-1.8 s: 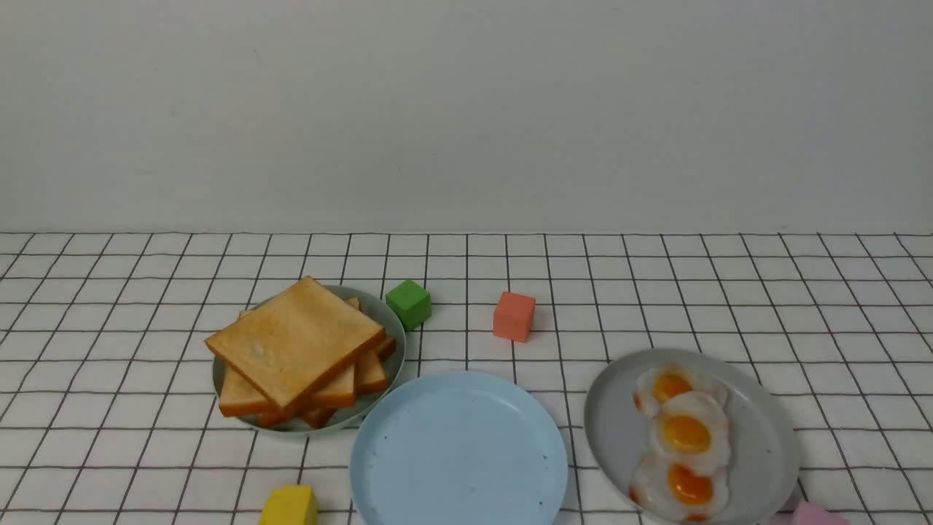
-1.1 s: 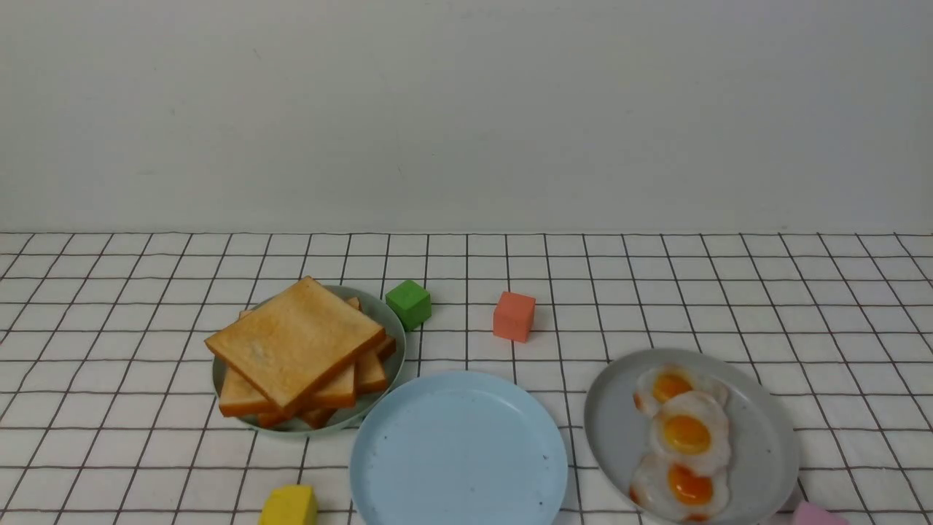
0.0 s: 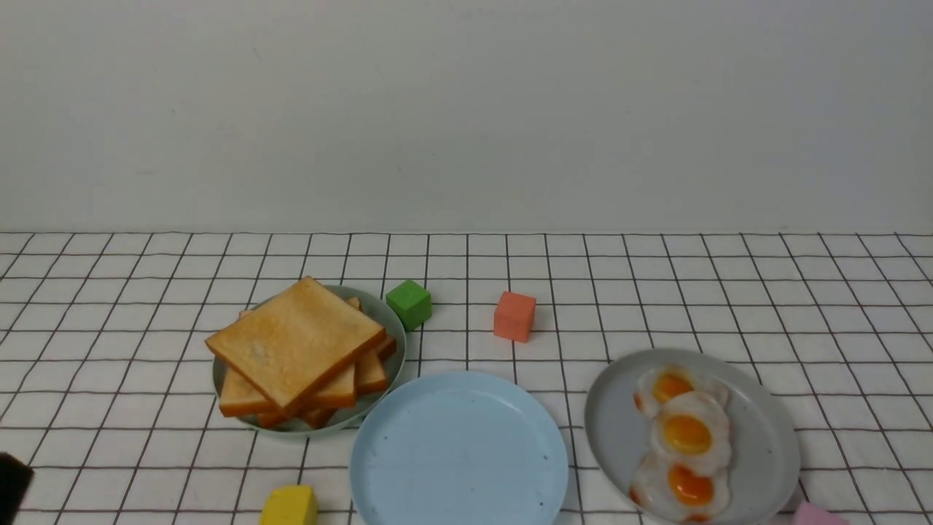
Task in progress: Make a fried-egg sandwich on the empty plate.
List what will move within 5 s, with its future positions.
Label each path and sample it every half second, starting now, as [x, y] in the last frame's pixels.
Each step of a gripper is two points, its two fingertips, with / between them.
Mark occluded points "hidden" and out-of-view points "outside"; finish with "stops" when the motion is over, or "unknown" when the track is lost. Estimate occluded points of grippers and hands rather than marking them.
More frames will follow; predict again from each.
toast slice: [294, 341] [294, 341] [294, 341] [294, 341] [294, 341] [296, 342] [313, 345] [374, 354] [437, 416] [460, 445] [459, 448]
robot's left gripper: outside/[14, 472] outside outside/[24, 325] [162, 324]/[191, 307] [168, 341]/[191, 320] [202, 344]/[227, 316] [225, 338]/[229, 333] [280, 288]/[282, 288] [399, 378]/[403, 378] [370, 345]/[423, 358] [296, 241]/[316, 246]
robot's right gripper: outside outside outside [852, 377]/[885, 365] [850, 413]/[881, 394] [849, 418]/[879, 399] [849, 425]/[879, 406] [849, 437]/[878, 417] [848, 444]/[876, 423] [840, 438]/[868, 419] [772, 398]/[808, 403]

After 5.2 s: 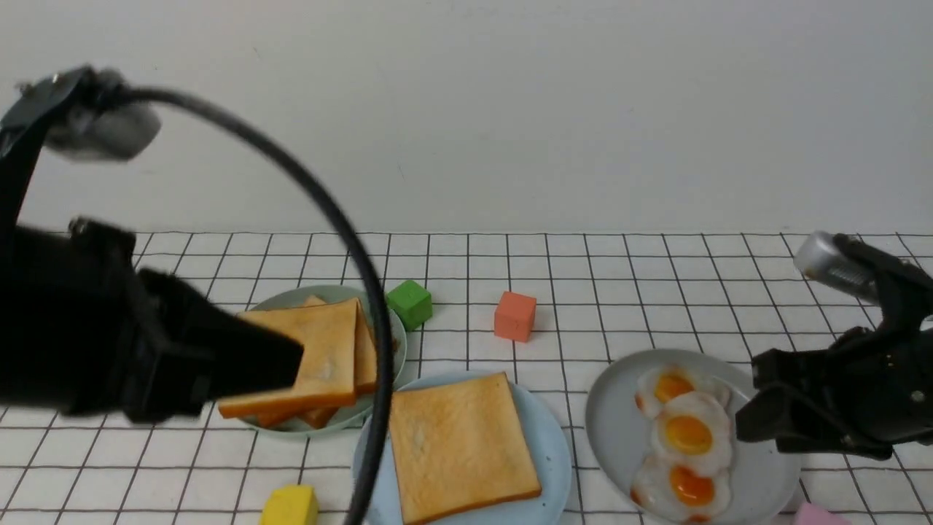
fried egg: [690, 432] [690, 432] [690, 432] [687, 432] [605, 360] [466, 405] [477, 427] stops
toast slice: [290, 357] [290, 357] [290, 357] [290, 357] [290, 357] [290, 357] [290, 357] [290, 357] [291, 357] [283, 330] [315, 329]
robot's left gripper: [293, 361]/[293, 361] [343, 444]/[343, 444] [398, 425]/[398, 425] [402, 424]/[402, 424] [303, 458]/[304, 458] [271, 464]/[272, 465] [295, 404]/[297, 405] [259, 358]/[261, 357] [196, 366]/[237, 345] [243, 364]/[249, 360] [328, 321]/[332, 318]
robot's right gripper: [738, 426]/[775, 436] [714, 400]/[742, 412] [705, 414]/[732, 427] [711, 419]/[719, 422] [635, 342]/[642, 344] [487, 382]/[500, 383] [560, 333]/[611, 323] [690, 365]/[744, 331] [704, 495]/[753, 439] [713, 494]/[750, 450] [727, 490]/[750, 462]

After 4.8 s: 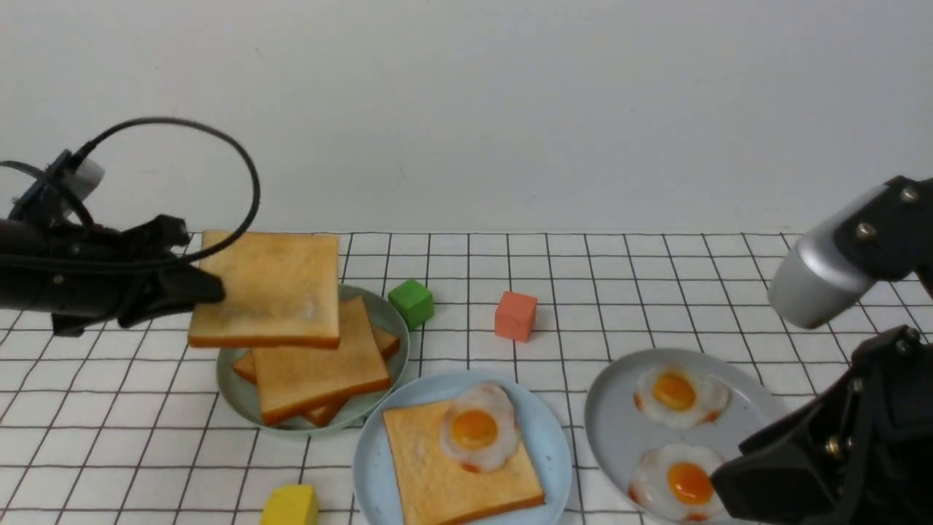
toast slice: [267, 289] [388, 389] [461, 449] stops
robot's left gripper: [218, 296]/[223, 292] [397, 417]/[402, 414] [390, 458]/[425, 434] [274, 346]/[322, 330] [85, 288]/[85, 288] [41, 488]/[41, 488] outside outside outside stops
robot's right gripper: [723, 494]/[750, 462] [727, 491]/[751, 463] [735, 504]/[758, 474] [875, 368]/[885, 365] outside outside outside outside outside outside outside

